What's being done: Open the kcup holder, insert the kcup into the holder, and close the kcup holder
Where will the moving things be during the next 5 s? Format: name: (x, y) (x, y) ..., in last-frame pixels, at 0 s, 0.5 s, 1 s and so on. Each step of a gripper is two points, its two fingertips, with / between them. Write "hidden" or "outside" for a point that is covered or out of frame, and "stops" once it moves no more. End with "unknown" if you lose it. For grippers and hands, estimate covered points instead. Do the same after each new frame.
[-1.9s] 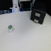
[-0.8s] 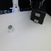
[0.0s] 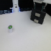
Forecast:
black k-cup holder drawer with silver handle: (38, 14) (38, 14) (38, 14) (38, 14) (38, 14) (38, 14) (38, 15) (38, 17) (37, 18) (37, 20) (37, 20)
robot gripper with teal fingertips: (35, 9)/(42, 11) (35, 12)/(42, 15) (35, 14)/(41, 17) (35, 15)/(40, 17) (35, 15)/(40, 17) (35, 16)/(40, 18) (34, 18)/(39, 19) (33, 20)/(39, 22) (33, 22)/(38, 24) (32, 24)/(38, 27) (31, 24)/(38, 28)

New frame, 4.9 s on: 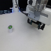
white k-cup with green lid: (10, 29) (10, 29) (10, 29) (10, 29) (10, 29) (10, 29) (10, 29) (10, 29) (10, 29) (10, 29) (11, 27)
robot gripper with teal fingertips: (31, 25)/(38, 28) (29, 24)/(37, 29) (26, 22)/(32, 29) (23, 21)/(27, 29) (20, 19)/(22, 28) (16, 20)/(17, 29) (12, 21)/(11, 30) (11, 22)/(10, 31) (10, 24)/(9, 32) (11, 25)/(9, 32) (11, 24)/(9, 30)

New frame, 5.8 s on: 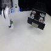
white k-cup with green lid: (11, 25) (15, 16) (21, 10) (25, 9) (29, 8) (31, 8) (32, 9) (35, 8) (36, 10) (37, 12) (38, 12)
robot gripper with teal fingertips: (11, 23)/(10, 27) (14, 15)/(14, 18) (19, 8)/(20, 11) (23, 7)/(26, 10) (27, 7)/(30, 9) (29, 7)/(33, 9) (30, 7)/(34, 10) (33, 7)/(37, 8) (34, 9)/(38, 10) (35, 11)/(39, 12) (35, 11)/(40, 13)

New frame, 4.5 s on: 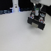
white k-cup with green lid: (37, 12) (38, 12) (38, 13) (38, 14) (38, 14) (38, 14) (37, 14) (37, 15) (37, 16) (37, 17) (37, 17)
robot gripper with teal fingertips: (35, 11)/(39, 12) (35, 11)/(40, 13) (36, 12)/(40, 14) (36, 13)/(40, 15) (36, 13)/(40, 14) (36, 12)/(40, 14) (35, 14)/(40, 15) (35, 15)/(39, 16) (35, 14)/(41, 16) (34, 13)/(41, 16) (32, 13)/(40, 16)

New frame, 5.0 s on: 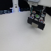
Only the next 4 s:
black k-cup holder drawer with silver handle: (37, 20) (37, 20) (37, 20) (37, 19) (37, 19) (37, 18) (38, 16) (38, 14) (38, 14)
robot gripper with teal fingertips: (32, 13)/(40, 16) (29, 16)/(38, 20) (29, 21)/(38, 25) (31, 25)/(40, 28) (32, 27)/(40, 28) (35, 25)/(42, 26) (37, 23)/(44, 23) (39, 19)/(45, 18) (40, 16)/(46, 16)

